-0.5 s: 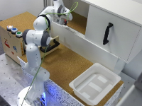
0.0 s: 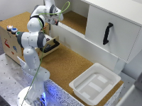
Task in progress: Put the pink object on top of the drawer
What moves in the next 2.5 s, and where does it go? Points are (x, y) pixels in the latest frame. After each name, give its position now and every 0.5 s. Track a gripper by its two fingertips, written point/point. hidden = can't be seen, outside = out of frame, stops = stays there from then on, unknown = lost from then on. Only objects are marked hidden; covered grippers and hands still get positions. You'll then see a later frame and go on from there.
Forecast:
gripper: (57, 21)/(55, 20) (46, 22)/(43, 22) (38, 22)/(35, 23) (36, 23)/(34, 24) (37, 22)/(34, 23) (38, 20)/(32, 22)

